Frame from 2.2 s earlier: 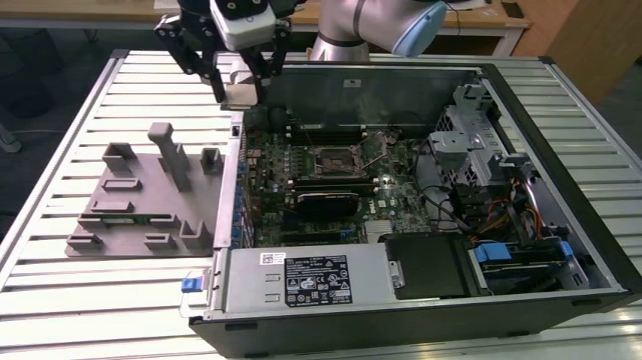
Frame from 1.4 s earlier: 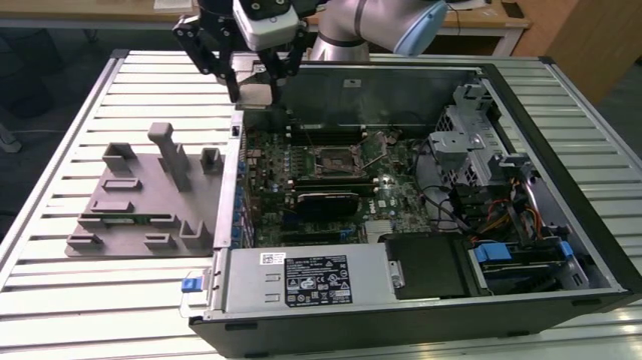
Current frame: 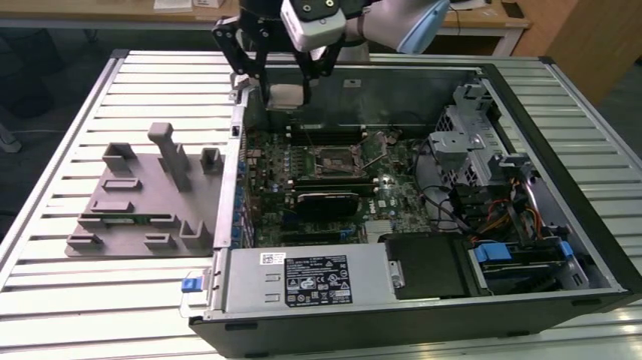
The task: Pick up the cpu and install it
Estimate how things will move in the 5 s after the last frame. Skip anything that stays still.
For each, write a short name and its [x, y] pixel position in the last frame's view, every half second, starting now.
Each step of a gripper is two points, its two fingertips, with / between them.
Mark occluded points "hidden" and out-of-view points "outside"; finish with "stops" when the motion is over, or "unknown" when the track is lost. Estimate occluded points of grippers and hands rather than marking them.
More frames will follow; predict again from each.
silver CPU chip: [286, 96] [296, 97] [305, 97] [315, 99] [323, 103] [328, 108] [330, 112] [329, 115] [328, 117] [328, 120] [329, 123]
gripper: [305, 110]/[271, 109] [315, 110]/[282, 109] [324, 111]/[291, 109] [332, 112]/[299, 111] [340, 117]/[307, 115] [344, 121]/[313, 120] [345, 125]/[314, 124] [343, 127]/[313, 125] [342, 128]/[312, 126] stops

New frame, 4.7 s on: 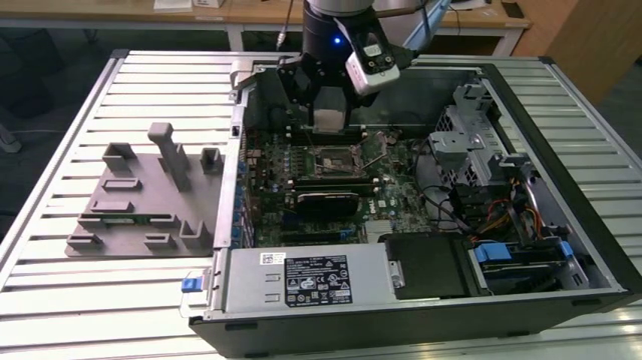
silver CPU chip: [328, 121] [329, 124] [333, 126] [337, 129] [341, 132] [342, 134] [342, 136] stops
gripper: [342, 131]/[313, 130] [343, 133]/[314, 132] [346, 135]/[318, 133] [350, 137]/[323, 136] [353, 141]/[326, 139] [353, 144]/[327, 143] stops

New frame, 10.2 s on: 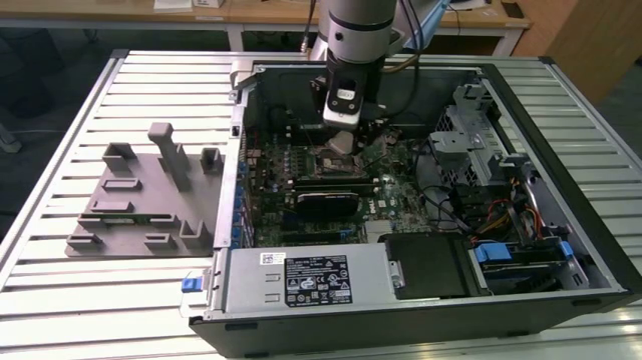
gripper: [353, 157]/[333, 143] [352, 158]/[334, 143] [352, 159]/[335, 143] [351, 160]/[337, 143] [350, 161]/[338, 143] [349, 162]/[339, 144] [348, 163]/[340, 144] [347, 163]/[341, 144] stops

